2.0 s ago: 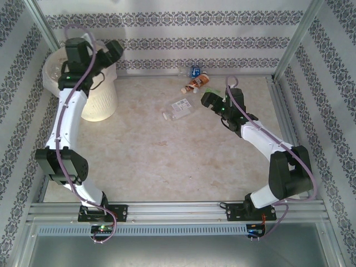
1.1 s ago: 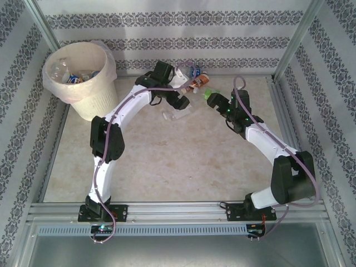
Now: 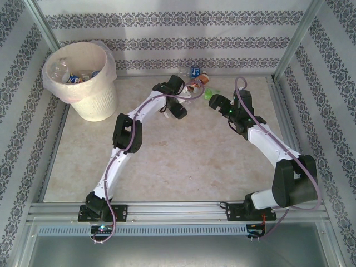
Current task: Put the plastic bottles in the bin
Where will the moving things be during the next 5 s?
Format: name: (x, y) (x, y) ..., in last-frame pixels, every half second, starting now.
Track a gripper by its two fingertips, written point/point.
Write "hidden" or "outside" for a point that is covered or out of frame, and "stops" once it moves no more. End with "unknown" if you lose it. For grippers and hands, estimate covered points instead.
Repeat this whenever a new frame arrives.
clear bottle with white label: (180, 107) (178, 102) (168, 84) (152, 58) (103, 30) (82, 39) (85, 60) (86, 65) stops
robot's left gripper: (173, 104)/(181, 114) (170, 103)/(180, 113) (163, 82)/(176, 90) (146, 60)/(162, 65) (93, 37)/(113, 36) (70, 45)/(86, 36) (71, 58)/(87, 45) (75, 57)/(91, 44) (104, 55)/(121, 45) (135, 65)/(152, 60) (142, 82)/(158, 76)
robot's right gripper: (214, 100)/(228, 109) (205, 98)/(220, 104) (197, 95)/(214, 97) (197, 93)/(214, 94) (197, 94)/(213, 94) (197, 94)/(214, 94) (198, 95)/(215, 95) (198, 95)/(216, 95) (210, 96)/(226, 101) (209, 94)/(227, 91) (208, 95)/(222, 85)

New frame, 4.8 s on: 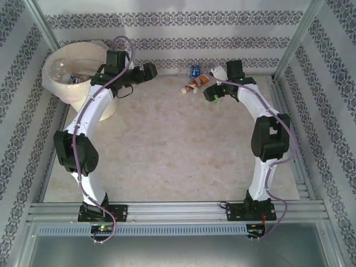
bottle with green label: (210, 95) (210, 95) (208, 97) (201, 102) (197, 99) (181, 101) (175, 103) (175, 102) (171, 100) (147, 74) (107, 51)
robot's left gripper: (139, 78)/(155, 72) (148, 89)/(164, 84) (145, 89)/(161, 85) (146, 91)/(162, 86) (154, 94)/(168, 89) (168, 102)/(181, 98) (171, 101)/(183, 98) (174, 101)/(182, 98) (172, 98)/(180, 95) (142, 70)/(154, 68) (91, 40)/(106, 38)
robot's right gripper: (208, 94)/(223, 85) (211, 98)/(223, 87) (211, 107)/(219, 100) (204, 112)/(211, 106) (197, 111)/(206, 107) (180, 114)/(188, 111) (174, 115)/(181, 112) (174, 116)/(182, 112) (184, 113)/(195, 106) (202, 100)/(219, 97) (210, 94)/(228, 96)

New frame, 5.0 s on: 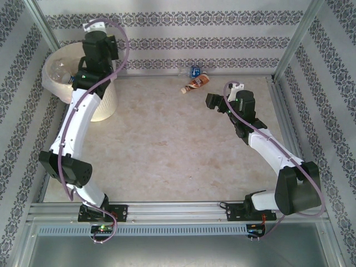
bottle with green label: (107, 51) (85, 51) (90, 67) (87, 73) (84, 76) hidden hidden (84, 76) stops
orange-brown bottle: (196, 83) (196, 83) (196, 83) (196, 83) (196, 83) (196, 83) (196, 83) (196, 84) (195, 85) (196, 87) (193, 91)
robot's left gripper: (92, 41)/(107, 39) (71, 48)/(84, 44) (73, 51)/(92, 41) (78, 51)/(97, 40) (91, 58)/(108, 47) (114, 64)/(132, 57) (141, 91)/(156, 85) (138, 93)/(154, 87) (137, 95)/(154, 90) (139, 96)/(155, 91) (147, 98)/(163, 95)
robot's right gripper: (210, 94)/(228, 96) (210, 95)/(227, 97) (209, 97)/(226, 99) (208, 98)/(225, 101) (206, 97)/(223, 101) (206, 84)/(220, 91) (198, 71)/(210, 82) (202, 69)/(210, 81) (200, 73)/(206, 84) (199, 76)/(203, 83) (198, 77)/(203, 83)

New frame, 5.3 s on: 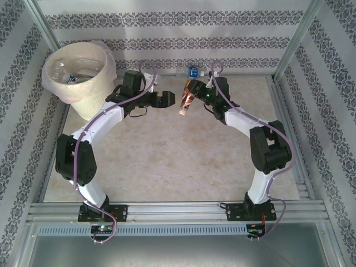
orange-brown bottle: (188, 96) (181, 92) (177, 90) (176, 89) (149, 68) (110, 42) (88, 48) (87, 67) (85, 71) stops
robot's left gripper: (162, 99)/(176, 99) (175, 102)/(186, 105) (180, 100)/(186, 102) (178, 97)/(184, 99) (147, 79)/(156, 80) (99, 43)/(112, 42) (78, 55)/(92, 51) (78, 59)/(98, 49) (121, 55)/(139, 49) (146, 73)/(161, 68) (151, 83)/(164, 76)
robot's right gripper: (190, 83)/(195, 87) (181, 81)/(185, 84) (175, 75)/(180, 79) (183, 70)/(190, 78) (207, 69)/(217, 78) (209, 75)/(221, 84) (209, 78)/(222, 87) (209, 81)/(222, 89) (204, 79)/(217, 87) (203, 65)/(212, 76) (202, 61)/(210, 72)

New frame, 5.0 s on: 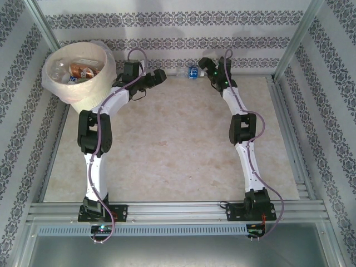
bottle with blue label: (190, 72) (182, 72) (174, 72) (172, 72) (172, 72) (174, 73) (181, 77) (185, 80) (187, 82) (190, 83) hidden
robot's left gripper: (152, 83)/(164, 76) (155, 86)/(167, 80) (154, 84)/(166, 76) (138, 87)/(148, 75) (152, 75)/(162, 68) (157, 74)/(167, 70) (172, 78)/(179, 74) (183, 93)/(191, 90) (152, 95)/(164, 87) (151, 100)/(164, 92) (151, 101)/(164, 94)
robot's right gripper: (202, 61)/(210, 72) (198, 65)/(205, 75) (180, 68)/(189, 75) (155, 75)/(166, 79) (186, 62)/(196, 70) (181, 65)/(190, 73) (181, 65)/(190, 74) (203, 70)/(212, 82) (173, 74)/(189, 78) (185, 87)/(200, 92) (190, 88)/(199, 94)

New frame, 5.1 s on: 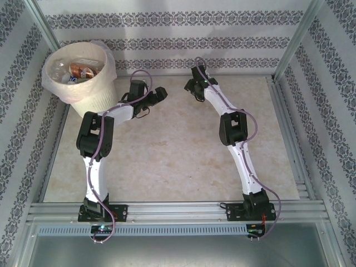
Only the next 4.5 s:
bottle with blue label: hidden hidden (174, 80) (162, 86) (116, 58) (87, 44) (87, 53) stops
robot's left gripper: (152, 101)/(165, 94) (155, 92)/(166, 86) (158, 86)/(166, 81) (160, 84)/(166, 80) (101, 51)/(109, 44) (68, 41)/(78, 33) (68, 54)/(80, 38) (73, 56)/(90, 41) (96, 108)/(115, 100) (105, 122)/(123, 120)
robot's right gripper: (190, 88)/(198, 94) (180, 87)/(190, 89) (170, 96)/(178, 95) (161, 105)/(167, 101) (185, 86)/(197, 83) (199, 83)/(212, 85) (200, 83)/(213, 86) (226, 89)/(239, 98) (249, 107)/(265, 119) (243, 118)/(261, 124)

